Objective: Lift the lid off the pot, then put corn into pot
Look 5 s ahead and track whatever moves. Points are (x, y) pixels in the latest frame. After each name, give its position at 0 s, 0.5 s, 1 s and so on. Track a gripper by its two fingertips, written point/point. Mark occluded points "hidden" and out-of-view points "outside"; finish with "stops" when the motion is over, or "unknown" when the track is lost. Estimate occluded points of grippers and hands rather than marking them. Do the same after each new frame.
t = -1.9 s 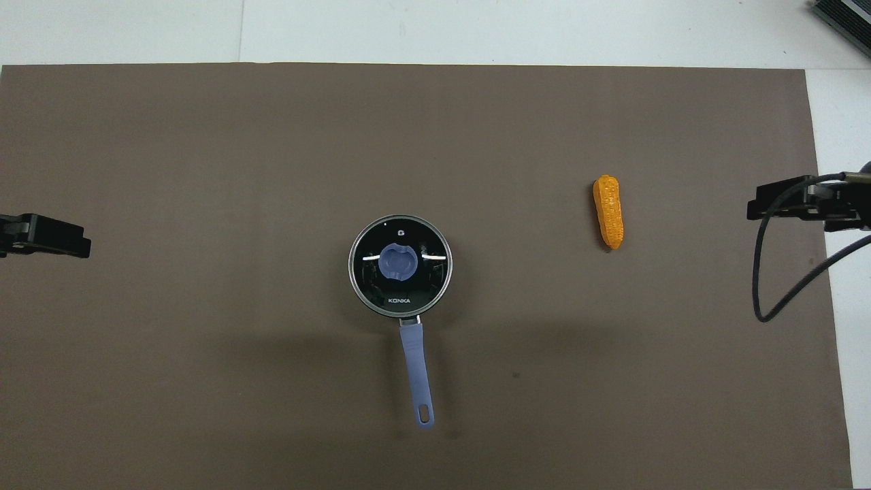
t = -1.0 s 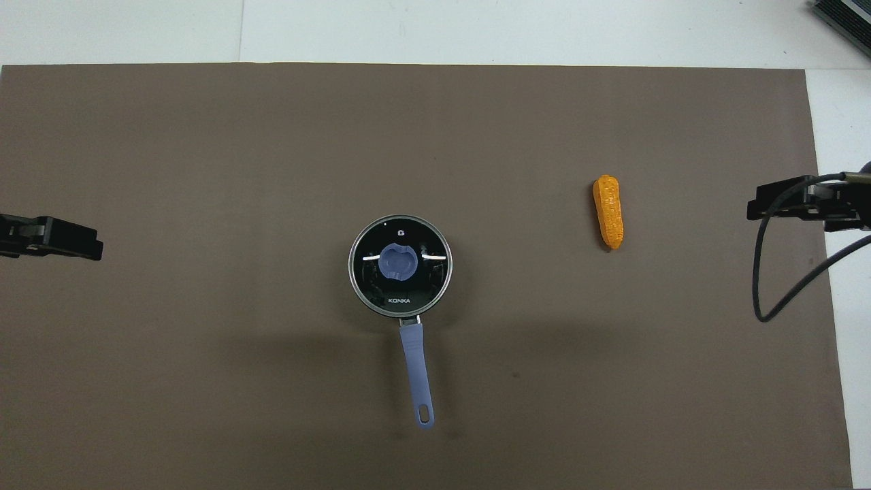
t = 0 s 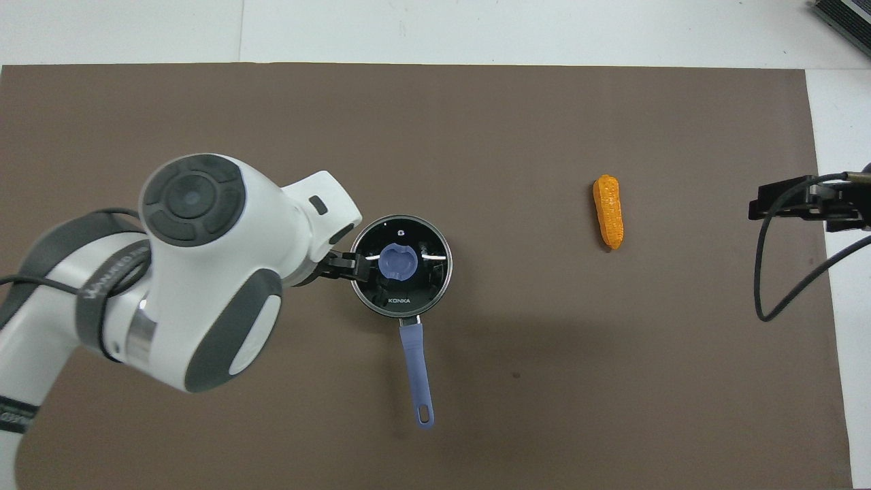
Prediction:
glass lid with blue knob: (400, 265) (400, 265) (400, 265) (401, 265) (403, 265) (401, 261) (287, 238) (180, 226) (136, 248) (122, 285) (122, 295)
orange corn cob: (608, 211) (608, 211) (608, 211) (608, 211) (608, 211) (608, 211) (608, 211) (608, 211) (597, 209) (577, 205) (507, 223)
robot's left gripper: (350, 270)/(290, 262) (420, 269)/(366, 265) (436, 281)/(382, 276) (420, 271)/(369, 268) (420, 267)/(382, 265) (418, 263)/(379, 261) (306, 241)/(264, 233) (183, 228)/(144, 215) (115, 246)/(80, 230) (115, 295)/(83, 281) (119, 305)/(82, 288)
robot's right gripper: (828, 222)/(755, 211) (832, 222)/(759, 211) (832, 217)/(759, 205) (790, 184)/(723, 173) (717, 167)/(660, 160) (666, 171)/(614, 168) (641, 188)/(594, 187) (627, 196)/(585, 201) (612, 198)/(593, 200) (589, 187)/(569, 191) (512, 203)/(490, 208)

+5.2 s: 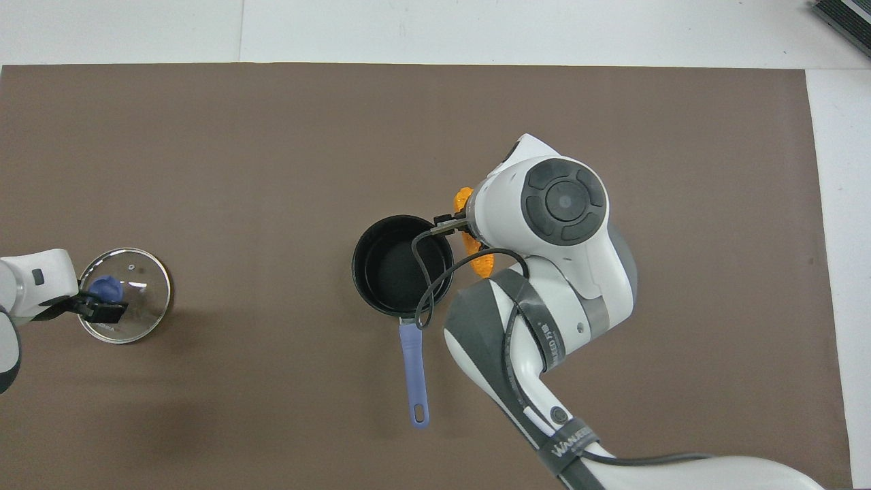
orange corn cob: (475, 233) (448, 245) (413, 267) (407, 265) stops
robot's left gripper: (120, 306)/(74, 285) (121, 283)/(72, 267) (148, 242)/(87, 238) (101, 239)/(29, 237) (97, 238)/(24, 236) (98, 239)/(25, 238) (98, 240)/(25, 238) (99, 240)/(25, 239) (95, 240)/(21, 239) stops
robot's right gripper: (480, 215)/(458, 220) (456, 225)/(433, 231) (422, 250)/(399, 254) (417, 250)/(396, 253) (415, 247)/(394, 250) (415, 252)/(395, 255) (418, 254)/(391, 258) (416, 253)/(382, 259) (440, 239)/(395, 244) (585, 193)/(522, 184) (752, 181)/(687, 160)

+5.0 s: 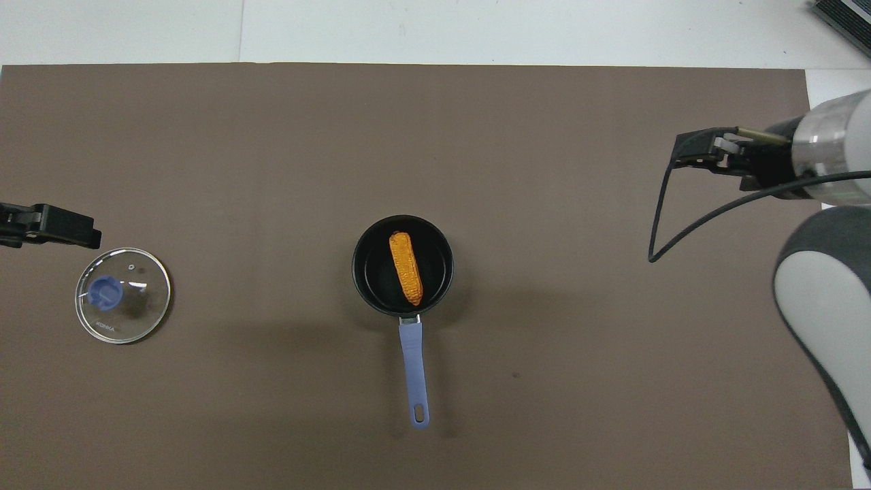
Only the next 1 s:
robot's right gripper: (744, 180)/(679, 160) (856, 215)/(782, 189) (843, 219)/(767, 198)

